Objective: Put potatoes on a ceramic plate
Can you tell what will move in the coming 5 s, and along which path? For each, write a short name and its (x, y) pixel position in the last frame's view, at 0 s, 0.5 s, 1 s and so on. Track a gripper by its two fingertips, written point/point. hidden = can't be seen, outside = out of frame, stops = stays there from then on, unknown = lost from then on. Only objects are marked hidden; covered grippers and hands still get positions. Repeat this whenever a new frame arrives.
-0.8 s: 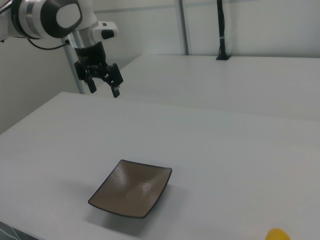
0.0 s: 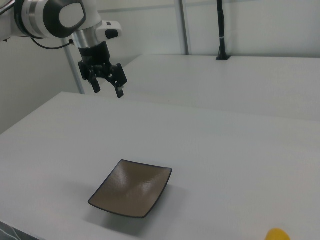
gripper: (121, 96)/(100, 92) (120, 96)/(99, 92) (120, 96)/(99, 92) (120, 97)/(99, 92) (134, 98)/(110, 94) (171, 107)/(142, 104) (224, 131)/(192, 128) (258, 172)/(223, 168) (279, 211)/(243, 203) outside/(259, 234) outside

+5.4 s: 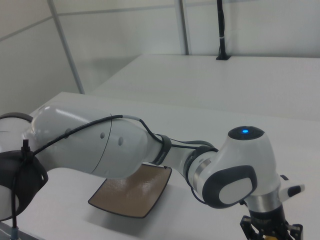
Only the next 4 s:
yellow potato: (276, 239) (241, 198) (207, 155) (179, 156) (150, 156) (131, 164) (131, 183) (131, 190) (131, 190)
gripper: outside (270, 221)/(247, 217) (222, 164)/(200, 163) (184, 139)/(166, 139) (148, 144)/(131, 143) (143, 174)/(127, 173) (145, 189)/(123, 185) (151, 167)/(127, 165) (142, 107)/(119, 104)

